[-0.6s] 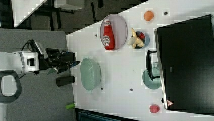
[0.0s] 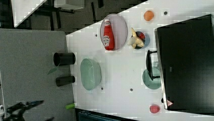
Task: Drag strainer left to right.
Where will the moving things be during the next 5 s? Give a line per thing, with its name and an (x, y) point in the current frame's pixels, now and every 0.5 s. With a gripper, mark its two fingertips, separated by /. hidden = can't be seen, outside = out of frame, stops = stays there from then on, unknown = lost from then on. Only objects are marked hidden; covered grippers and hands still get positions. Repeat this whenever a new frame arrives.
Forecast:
green oval strainer: (91, 74) (91, 74) (91, 74) (91, 74) (91, 75) (93, 76) (95, 76) (99, 76) (104, 75) (110, 73) (116, 71)
black robot gripper: (44, 102)/(54, 118) (57, 93)/(64, 108) (70, 85)/(75, 98) (83, 76)/(86, 87) (94, 71)/(95, 84) (95, 70)/(97, 83) (97, 70)/(99, 83) (101, 68)/(103, 83) (107, 66)/(108, 81) (114, 64)/(115, 80) (121, 62)/(121, 78)

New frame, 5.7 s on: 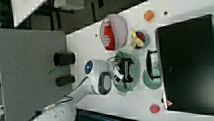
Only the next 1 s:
black robot gripper: (133, 63)/(133, 80) (129, 64)/(130, 79) (125, 66)/(127, 79)

